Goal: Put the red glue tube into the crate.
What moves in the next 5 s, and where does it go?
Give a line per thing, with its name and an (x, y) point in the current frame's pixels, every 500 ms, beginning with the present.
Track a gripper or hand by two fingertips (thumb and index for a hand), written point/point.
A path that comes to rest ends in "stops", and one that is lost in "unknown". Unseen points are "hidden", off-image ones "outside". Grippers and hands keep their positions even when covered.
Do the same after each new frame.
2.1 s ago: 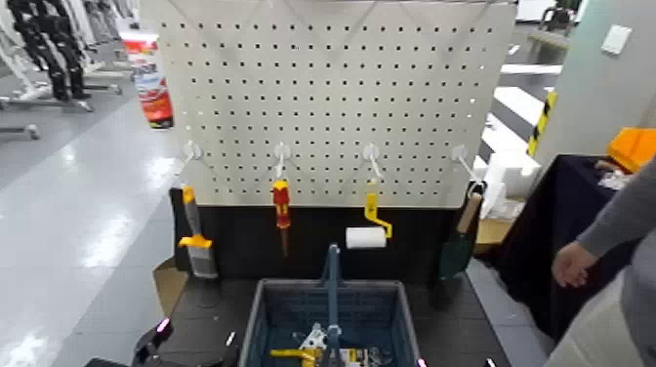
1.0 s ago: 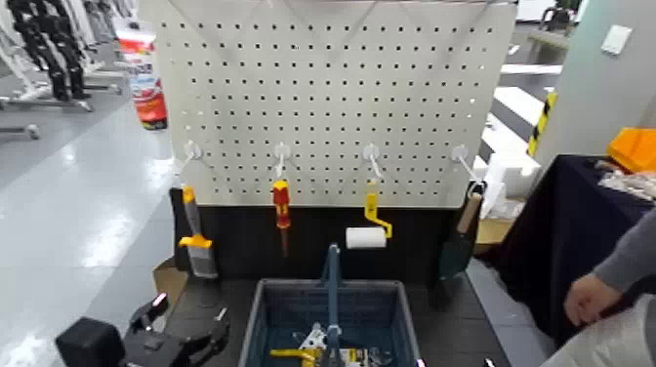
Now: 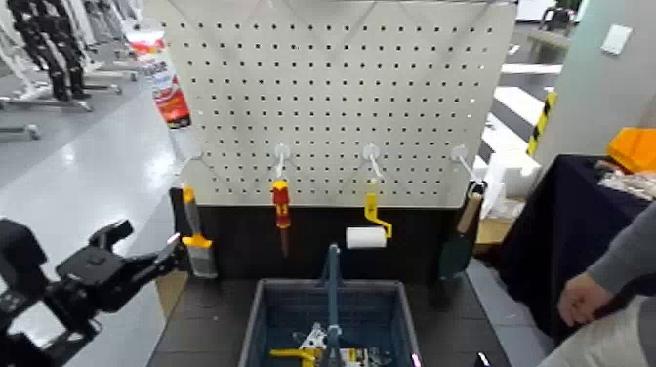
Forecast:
red and white glue tube: (164, 86) (156, 87) (148, 87) (156, 87) (145, 87) (164, 86) (157, 87) (149, 87) (147, 74) (147, 58) (157, 47)
left gripper: (127, 223)/(179, 237) (122, 190)/(169, 208) (117, 157)/(159, 179) (113, 124)/(152, 150) (121, 106)/(155, 131) (125, 95)/(157, 124) (133, 96)/(168, 115) (142, 97)/(179, 105) (146, 81)/(184, 85) (149, 60)/(187, 62) (162, 47)/(197, 46)
right gripper: (413, 355)/(480, 354) (411, 353)/(476, 352) (408, 351)/(473, 350) (405, 350)/(469, 349) (403, 349)/(465, 346) stops

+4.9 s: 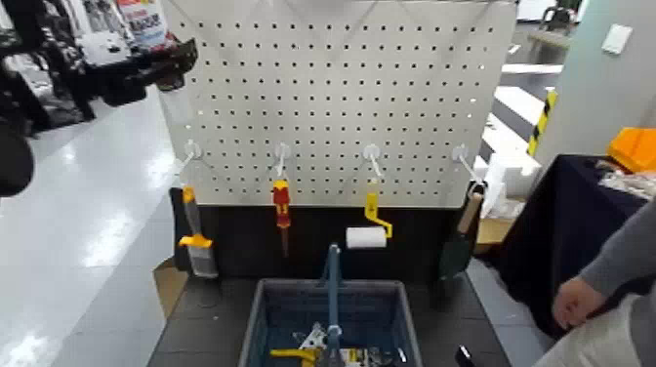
red and white glue tube: (155, 47) (167, 47) (184, 56) (208, 83) (235, 124) (259, 171) (271, 207) (281, 239) (286, 267) (287, 288) (289, 302)
left gripper: (160, 47)/(195, 46) (171, 44)/(206, 43) (190, 50)/(224, 52) (215, 77)/(249, 78) (241, 118)/(273, 120) (263, 161)/(292, 163) (275, 196)/(302, 198) (283, 227)/(309, 228) (287, 255)/(313, 256) (288, 279)/(314, 281) (290, 291)/(315, 294)

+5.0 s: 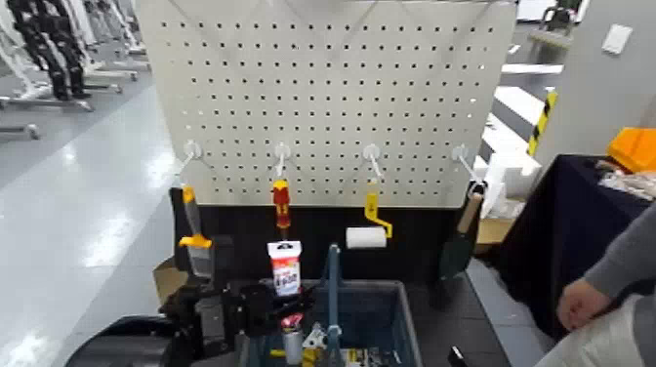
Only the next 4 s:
red and white glue tube: (289, 302) (296, 308) (306, 323) (316, 341) (315, 341) (315, 338) (315, 339) (315, 344) (316, 345)
left gripper: (290, 291)/(315, 294) (295, 296)/(321, 300) (295, 294)/(327, 303) (291, 281)/(327, 299) (284, 262)/(319, 294) (235, 261)/(284, 292) (182, 311)/(247, 332) (157, 348)/(228, 360) (158, 354)/(229, 364)
right gripper: (395, 351)/(454, 348) (395, 351)/(454, 347) (395, 351)/(453, 346) (395, 351)/(454, 347) (397, 351)/(455, 348) (399, 350)/(459, 348) (407, 354)/(471, 351) (419, 361)/(488, 360) (424, 365)/(495, 363)
human hand: (584, 327)/(569, 331) (585, 327)/(570, 332) (586, 328)/(572, 333) (585, 329)/(571, 334) (579, 330)/(565, 335) (478, 312)/(460, 317) (349, 323)/(335, 302) (318, 333)/(301, 308) (316, 334)/(298, 313)

